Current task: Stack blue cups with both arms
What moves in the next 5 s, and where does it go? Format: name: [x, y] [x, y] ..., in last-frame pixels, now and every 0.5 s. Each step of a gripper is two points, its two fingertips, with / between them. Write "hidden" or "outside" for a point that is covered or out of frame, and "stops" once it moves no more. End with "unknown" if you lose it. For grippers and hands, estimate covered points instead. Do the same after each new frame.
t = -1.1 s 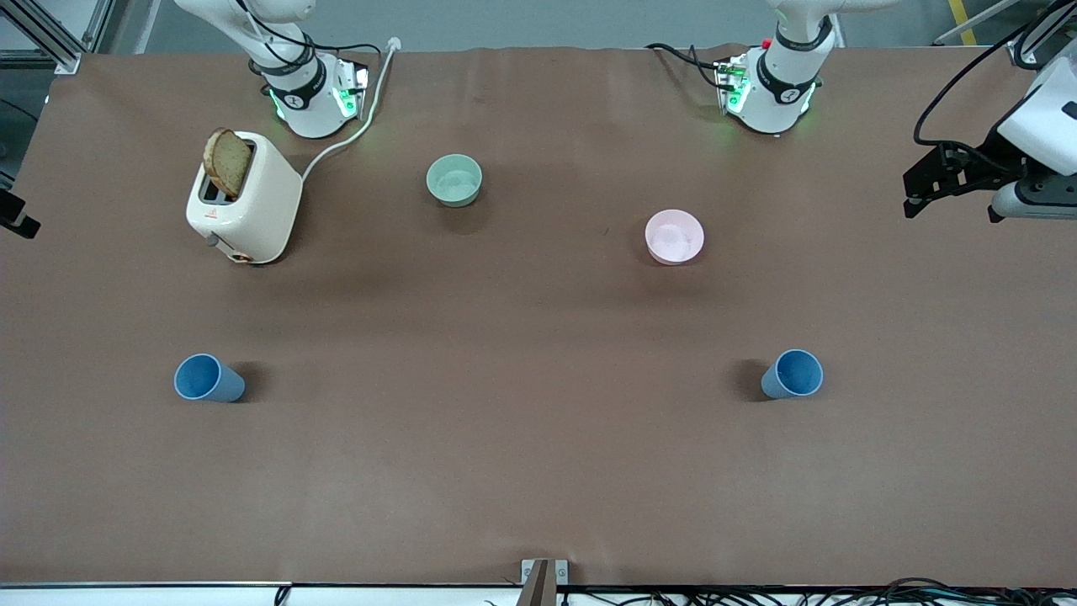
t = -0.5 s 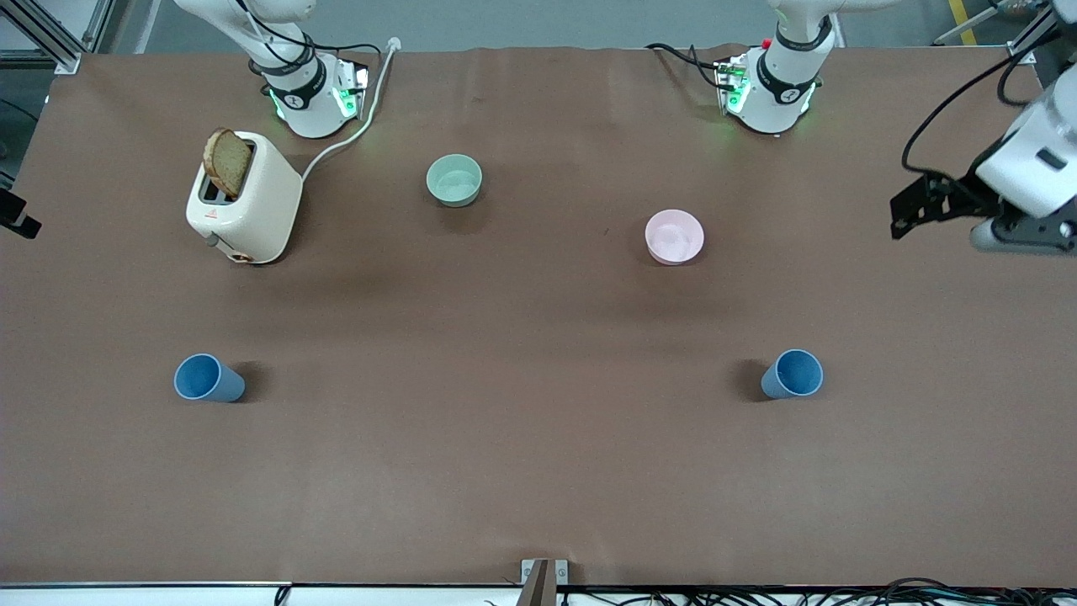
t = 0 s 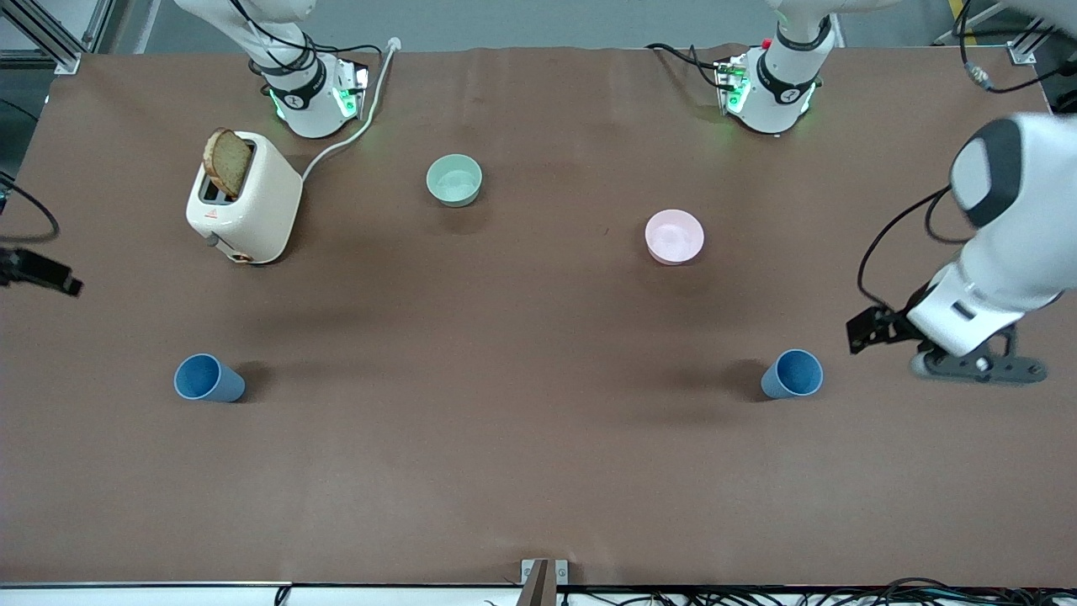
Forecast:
blue cup: [209, 379] [209, 379] [209, 379] [206, 383] [204, 386] [177, 392] [211, 388] [333, 369] [437, 342] [532, 313] [544, 306]
blue cup: [793, 375] [793, 375] [793, 375] [755, 365] [716, 354] [586, 315] [554, 323] stops
robot's left gripper: [854, 349]/[918, 353] [813, 381]/[866, 386] [801, 363]/[835, 367] [809, 365]/[812, 366] [761, 358]/[764, 358] [607, 309]/[610, 308] [566, 317]/[568, 316] [559, 340]/[593, 329] [679, 371]/[737, 355] [813, 293]/[887, 286] [882, 230]/[965, 233]
robot's right gripper: [12, 280]/[76, 289] [112, 372]/[164, 375] [143, 381]/[192, 381] [160, 386]/[203, 385] [182, 388]/[188, 388] [156, 394]/[158, 394] [177, 391]/[180, 391] [314, 370]/[316, 370] [470, 314]/[472, 314] [515, 308]/[518, 308] [523, 301]/[526, 302]

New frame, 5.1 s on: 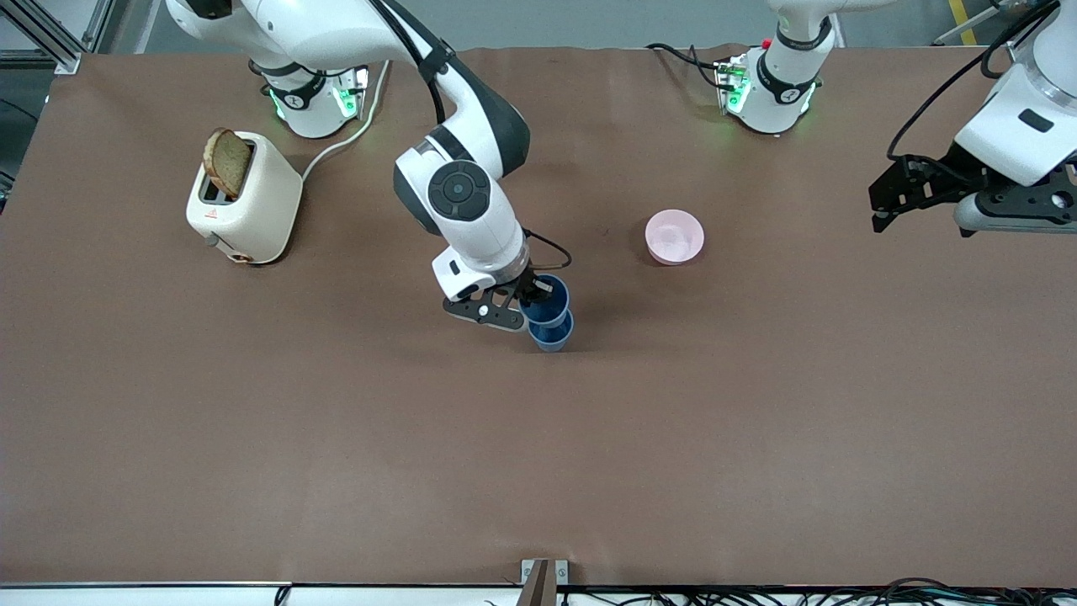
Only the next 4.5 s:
robot's left gripper: [878, 226]/[959, 229] [890, 204]/[965, 204] [899, 195]/[976, 194] stops
robot's right gripper: [524, 301]/[526, 301] [525, 306]/[527, 306] [520, 305]/[532, 308] [464, 323]/[502, 335] [214, 315]/[267, 334] [33, 273]/[94, 284] outside/[16, 226] outside/[55, 234] outside/[61, 218] outside/[59, 215]

